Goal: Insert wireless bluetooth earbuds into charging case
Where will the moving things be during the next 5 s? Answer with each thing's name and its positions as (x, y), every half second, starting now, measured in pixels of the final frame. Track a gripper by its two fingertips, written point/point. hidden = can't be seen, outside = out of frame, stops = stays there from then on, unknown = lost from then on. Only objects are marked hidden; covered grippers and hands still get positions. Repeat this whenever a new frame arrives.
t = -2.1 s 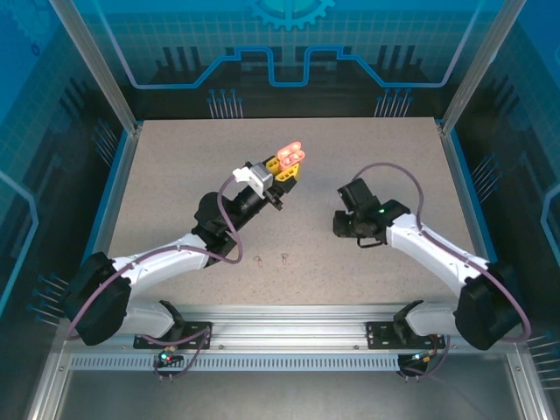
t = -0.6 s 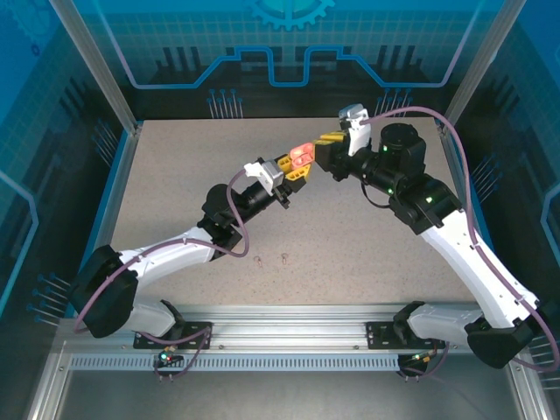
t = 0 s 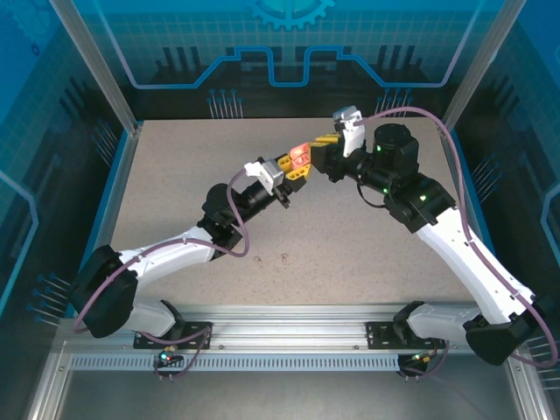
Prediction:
salmon rectangular charging case: (301, 156) (303, 156) (304, 157) (304, 157) (304, 157) (304, 157) (305, 156) (306, 156) (306, 156) (310, 162) (314, 167)
salmon earbud: (310, 144) (306, 148) (305, 151) (306, 152) (307, 154) (309, 155) (310, 156) (312, 156) (313, 156) hidden hidden
robot's left gripper: (303, 156)/(308, 162) (304, 157)/(308, 162) (304, 158)/(309, 163) (304, 158)/(309, 163) (304, 158)/(308, 163) (304, 158)/(309, 164) (305, 158)/(309, 163) (306, 156)/(310, 161) (306, 156)/(311, 162) (312, 162)/(316, 167) (316, 167)/(320, 172)
robot's right gripper: (311, 143)/(318, 139) (309, 147)/(316, 143) (308, 149)/(316, 144) (308, 151)/(316, 146) (305, 154)/(315, 145) (305, 155)/(317, 145) (306, 158)/(319, 147) (307, 162)/(321, 150) (333, 120)/(352, 114) (314, 117)/(331, 116) (314, 152)/(329, 149)

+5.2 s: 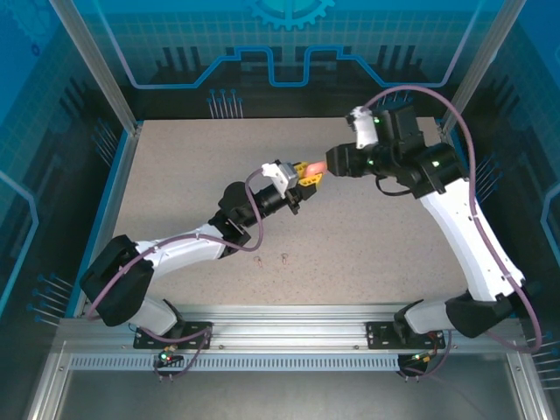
salmon rectangular charging case: (315, 170) hidden hidden hidden (352, 192) stops
robot's left gripper: (316, 167)/(320, 172) (327, 168)/(331, 171) (350, 187)/(354, 186) (353, 193)/(360, 190) (337, 194)/(357, 189) (286, 168)/(315, 163) (211, 186)/(237, 173) (212, 210)/(234, 195) (216, 228)/(238, 213) (222, 233)/(243, 217) (218, 229)/(238, 212)
robot's right gripper: (330, 156)/(347, 155) (356, 179)/(375, 186) (362, 184)/(386, 196) (363, 185)/(387, 197) (364, 185)/(391, 198) (349, 191)/(377, 202) (297, 206)/(327, 212) (269, 215)/(299, 219) (274, 223)/(303, 226) stops

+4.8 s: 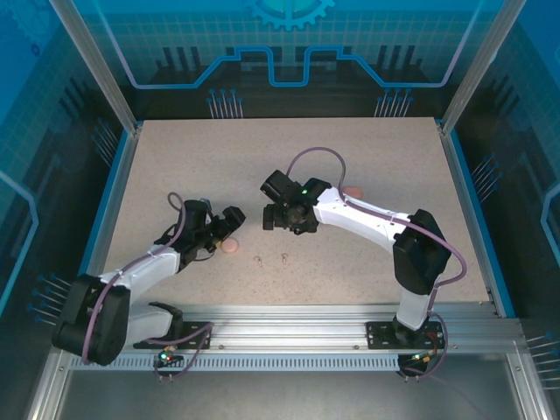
round pink charging case: (229, 245) (229, 245) (229, 245) (229, 245) (249, 234) (273, 219) (290, 212) (294, 211) (294, 211) (300, 210) (296, 192)
robot's left gripper: (222, 233)/(242, 217) (195, 205)/(215, 186) (183, 201)/(201, 179) (180, 199)/(197, 177) (179, 201)/(196, 179) (185, 200)/(200, 177) (206, 201)/(222, 181) (215, 204)/(232, 185) (221, 209)/(238, 191) (233, 213)/(249, 198) (262, 213)/(279, 207)
robot's right gripper: (273, 221)/(302, 224) (241, 222)/(269, 230) (223, 235)/(248, 243) (218, 239)/(239, 247) (223, 241)/(237, 246) (257, 224)/(270, 226) (287, 210)/(303, 210) (287, 211)/(306, 213) (287, 211)/(303, 213) (295, 209)/(308, 212) (290, 189)/(300, 197)

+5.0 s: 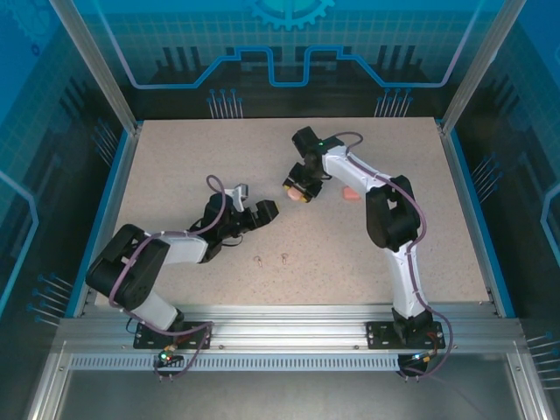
robot's left gripper: (262, 213)/(279, 207) (274, 197)/(288, 194) (278, 194)/(288, 191) (281, 189)/(289, 187) (283, 189)/(287, 187) (284, 190)/(288, 189) (287, 190)/(289, 191) (291, 190)/(293, 191) (290, 189)/(292, 189) stops
robot's right gripper: (290, 189)/(300, 197) (281, 186)/(290, 196) (280, 185)/(290, 194) (280, 185)/(289, 195) (279, 184)/(289, 194) (294, 154)/(309, 171) (315, 182)/(331, 191) (296, 189)/(310, 191) (314, 194)/(327, 200) (301, 189)/(310, 193) (298, 189)/(304, 192)

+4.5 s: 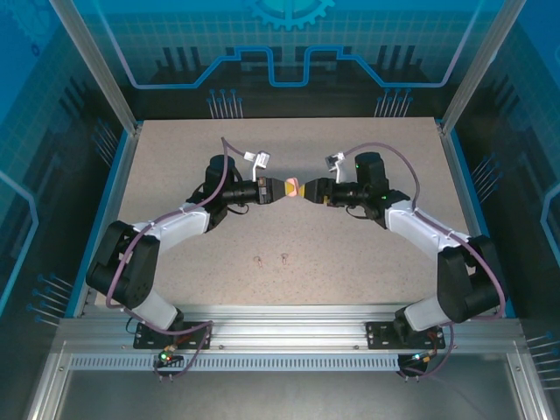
round pink charging case: (291, 187) (291, 187) (291, 186) (294, 179) (300, 179) (301, 182) (298, 183) stops
robot's left gripper: (291, 186)/(293, 186) (291, 185)/(293, 186) (290, 184)/(293, 184) (288, 184)/(294, 185) (279, 171)/(291, 175) (287, 184)/(294, 185) (295, 187)/(300, 188) stops
robot's right gripper: (301, 189)/(310, 192) (298, 189)/(304, 192) (296, 186)/(299, 187) (298, 184)/(298, 184) (311, 182)/(311, 182) (308, 180)/(308, 180) (305, 181)/(305, 181) stops

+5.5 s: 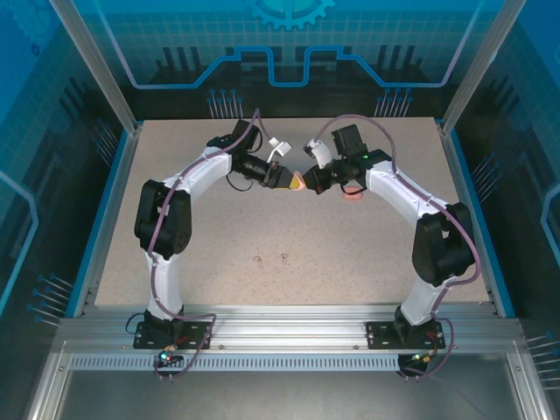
round pink charging case: (297, 181) (297, 181) (282, 176) (266, 171) (243, 150) (238, 145) (239, 145) (240, 145) (240, 145) (242, 146) (247, 149)
robot's left gripper: (297, 187)/(299, 187) (297, 187)/(299, 188) (287, 198)/(289, 199) (267, 175)/(271, 177) (243, 150)/(248, 153) (239, 147)/(244, 150) (240, 147)/(245, 150) (240, 147)/(245, 150) (241, 148)/(246, 151) (243, 149)/(248, 152) (247, 152)/(252, 155)
robot's right gripper: (304, 181)/(304, 181) (304, 179)/(307, 177) (311, 155)/(327, 153) (308, 215)/(328, 216) (287, 253)/(307, 251) (283, 256)/(297, 255) (282, 255)/(294, 255) (282, 255)/(293, 256) (283, 255)/(290, 256) (284, 255)/(288, 255) (292, 245)/(296, 245)

